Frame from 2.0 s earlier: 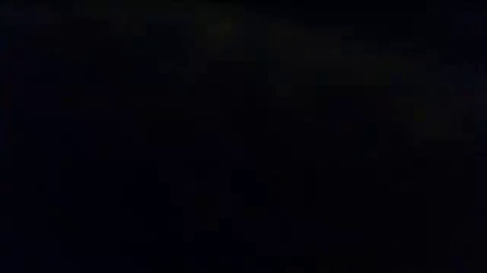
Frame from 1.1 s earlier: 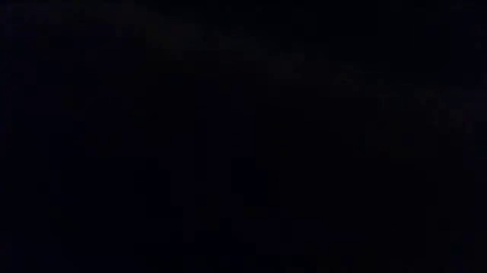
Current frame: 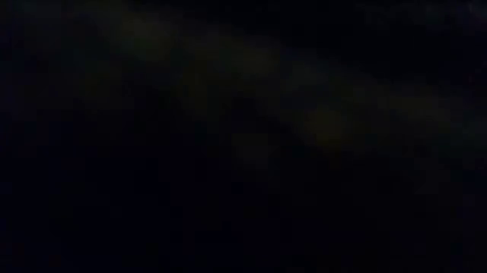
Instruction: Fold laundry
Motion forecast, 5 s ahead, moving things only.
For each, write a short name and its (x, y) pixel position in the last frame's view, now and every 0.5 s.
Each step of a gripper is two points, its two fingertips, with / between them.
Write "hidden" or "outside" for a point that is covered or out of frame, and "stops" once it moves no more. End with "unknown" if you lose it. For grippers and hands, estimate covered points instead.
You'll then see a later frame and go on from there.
dark olive garment: (243, 136) (243, 136) (243, 129) (258, 36) (270, 9) (270, 0) (268, 0) (269, 1) (276, 7) (282, 0) (263, 6)
blue plastic bin: hidden hidden hidden (264, 106) (264, 100) (263, 85) (263, 77) (263, 79) (264, 99) (265, 106) (265, 106)

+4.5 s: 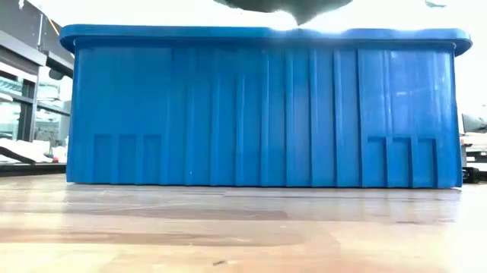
dark olive garment: (282, 0) (263, 6) (244, 12) (232, 15) hidden hidden hidden hidden hidden hidden hidden
left gripper: outside outside outside outside outside (222, 85)/(233, 85) (209, 84)/(227, 84) (185, 81)/(212, 81) (175, 80)/(202, 80) outside outside
right gripper: outside outside outside outside outside (309, 87)/(320, 87) (311, 86)/(328, 86) (309, 82)/(335, 82) (301, 80)/(329, 80) outside outside

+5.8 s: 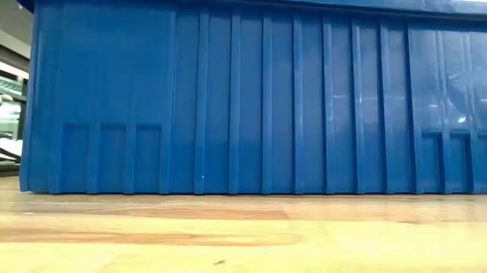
blue plastic bin: (266, 93) (266, 93) (266, 93) (266, 93) (269, 93) (280, 93) stops

